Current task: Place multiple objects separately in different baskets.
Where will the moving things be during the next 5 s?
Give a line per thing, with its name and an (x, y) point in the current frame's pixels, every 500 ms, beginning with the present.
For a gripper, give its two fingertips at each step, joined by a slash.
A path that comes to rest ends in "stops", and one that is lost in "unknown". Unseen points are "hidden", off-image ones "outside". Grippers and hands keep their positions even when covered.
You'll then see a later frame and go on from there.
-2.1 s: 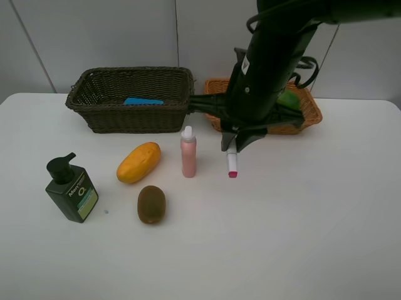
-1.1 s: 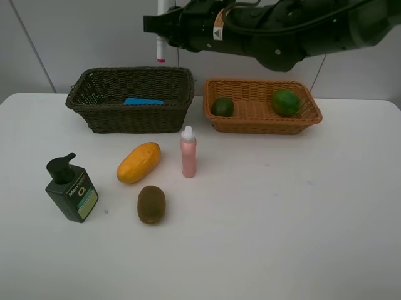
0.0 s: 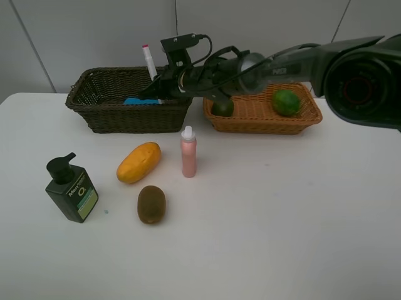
white marker with pink ends: (154, 75) (153, 76) (142, 100) (133, 108) hidden hidden hidden hidden hidden hidden hidden
right gripper: (149, 92)/(160, 92) (149, 93)/(160, 93) (145, 89)/(174, 89) (156, 61)/(193, 58) (167, 50)/(212, 47) (168, 83)/(213, 82) (169, 114)/(213, 115) (170, 129)/(212, 130) (171, 144)/(211, 144) (172, 156)/(209, 156) (175, 160)/(205, 160)

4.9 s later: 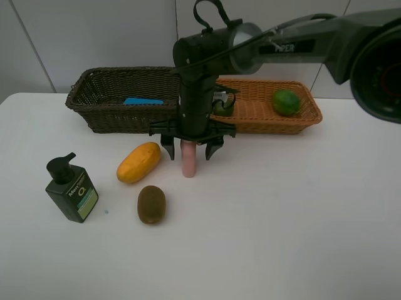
pink bottle with white cap: (189, 152) (190, 152) (191, 153) (184, 116) (167, 64) (155, 54) (151, 74) (156, 93) (162, 101) stops
right gripper: (172, 160)/(207, 160) (182, 159)/(199, 159) (182, 160)/(200, 160) (174, 122)/(192, 122) (155, 68)/(176, 67) (144, 60)/(163, 59) (141, 80)/(158, 81) (136, 89)/(163, 89) (133, 86)/(169, 85) (139, 67)/(177, 62) (147, 38)/(189, 31)

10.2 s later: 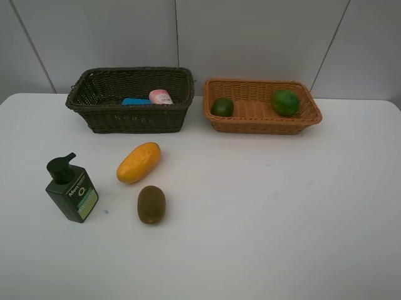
left gripper: outside outside outside outside outside (1, 148)/(40, 156) (27, 160)/(69, 170) (34, 166)/(77, 176) (43, 173)/(85, 182) (50, 177)/(94, 187) (56, 180)/(99, 190)

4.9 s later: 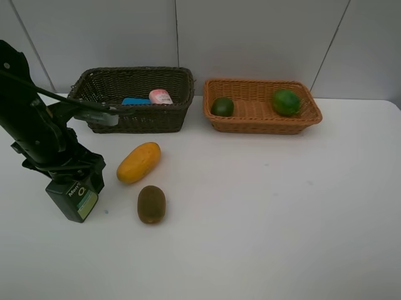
dark green pump bottle: (71, 189) (71, 189) (71, 189) (70, 190) (72, 176) (77, 149) (83, 119) (101, 86) (115, 85) (127, 84) (128, 86)
left gripper: (55, 180)/(100, 190) (58, 181)/(94, 191) (61, 182)/(88, 192) (61, 182)/(83, 191) (64, 168)/(86, 177) (69, 141)/(92, 150) (77, 110)/(98, 118) (96, 79)/(115, 86) (109, 80)/(127, 86) (121, 82)/(138, 86) (117, 82)/(140, 87)

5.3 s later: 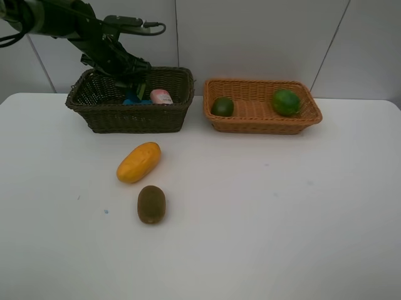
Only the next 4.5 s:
dark green pump bottle: (128, 86) (123, 91) (121, 92) (118, 95) (115, 98) (115, 100) (115, 100) hidden hidden hidden
left gripper: (115, 82)/(142, 87) (110, 77)/(143, 81) (102, 70)/(137, 73) (100, 68)/(135, 75) (103, 79)/(136, 92) (110, 117)/(140, 134) (119, 140)/(145, 158) (123, 153)/(149, 171) (124, 159)/(150, 176) (125, 160)/(150, 177)

